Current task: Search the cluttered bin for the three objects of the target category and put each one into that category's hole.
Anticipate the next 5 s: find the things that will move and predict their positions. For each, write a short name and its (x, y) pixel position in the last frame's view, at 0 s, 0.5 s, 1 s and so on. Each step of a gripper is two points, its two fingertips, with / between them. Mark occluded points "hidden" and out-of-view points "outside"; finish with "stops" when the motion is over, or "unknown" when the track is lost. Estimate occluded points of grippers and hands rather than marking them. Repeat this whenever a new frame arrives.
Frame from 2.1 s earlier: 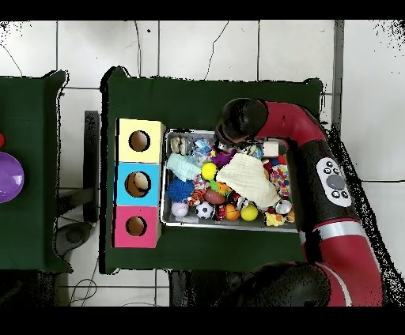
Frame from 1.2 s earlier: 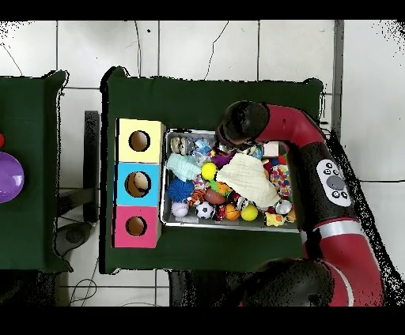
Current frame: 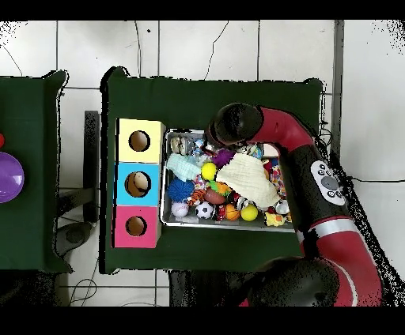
gripper: (203, 150)/(207, 139) (199, 155)/(203, 144) (197, 157)/(201, 147) (197, 158)/(201, 147) (197, 158)/(201, 147) (196, 158)/(200, 147) (197, 159)/(201, 149) (198, 161)/(201, 151) (199, 158)/(201, 155) (198, 158)/(199, 154) (195, 162)/(196, 159)

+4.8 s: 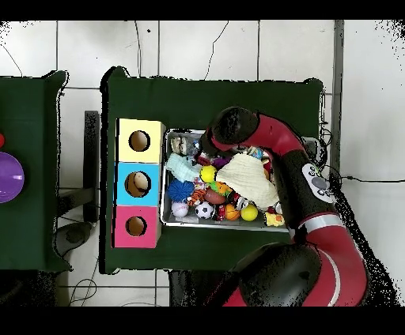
small blue and white snack packet: (199, 155) (192, 161) (178, 151) (160, 144) (142, 151) (134, 165) (139, 172) (143, 175) (142, 177) (138, 180) (135, 184)
gripper: (196, 161)/(197, 157) (194, 164)/(196, 160) (187, 150)/(189, 146) (169, 134)/(171, 130) (148, 152)/(150, 148) (140, 165)/(142, 161) (148, 168)/(151, 165) (153, 171)/(156, 167) (150, 170)/(153, 167) (146, 174)/(149, 170) (139, 185)/(141, 182)

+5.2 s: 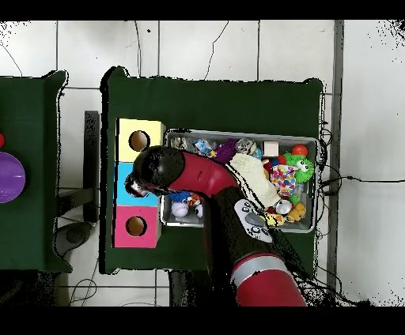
gripper: (140, 185)/(142, 181) (137, 193)/(145, 183) (140, 191)/(149, 181) (141, 183)/(150, 173) (166, 160)/(175, 150) (204, 138)/(213, 129) (212, 126)/(220, 116) (210, 123)/(218, 112) (213, 125)/(221, 115) (213, 130)/(221, 120) (209, 143)/(216, 133)

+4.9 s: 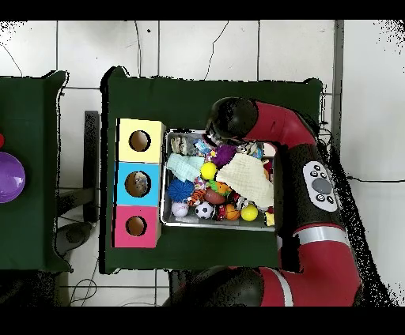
gripper: (212, 138)/(219, 129) (201, 154)/(208, 144) (193, 157)/(199, 147) (184, 145)/(190, 135) (179, 151)/(184, 140) (190, 154)/(193, 143) (196, 151)/(199, 139) (187, 151)/(188, 140) (181, 151)/(182, 140) (181, 150)/(181, 138) (185, 147)/(184, 136)

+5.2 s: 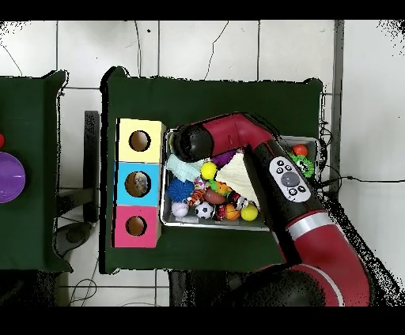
gripper: (186, 148)/(185, 136) (195, 153)/(192, 141) (200, 152)/(197, 141) (201, 153)/(198, 142) (200, 154)/(197, 143) (201, 152)/(198, 141) (200, 150)/(197, 140) (200, 151)/(196, 140) (195, 146)/(193, 142) (195, 147)/(193, 143) (198, 154)/(196, 150)

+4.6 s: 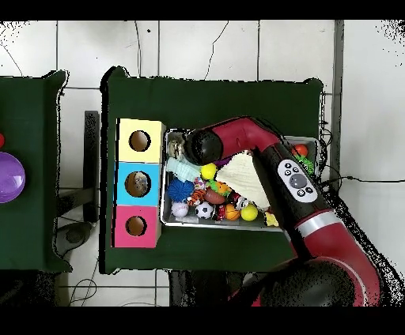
light blue patterned snack packet: hidden hidden hidden hidden (143, 182) (139, 184) (130, 188) (118, 192) (112, 192) (109, 192) (108, 193)
beige wrapped snack packet: (177, 149) (185, 147) hidden hidden hidden (187, 146) stops
gripper: (194, 148)/(192, 144) (198, 154)/(195, 149) (183, 156)/(180, 151) (155, 169)/(152, 164) (147, 179)/(145, 174) (146, 186)/(144, 180) (136, 192)/(134, 187) (123, 193)/(120, 188) (120, 192)/(117, 187) stops

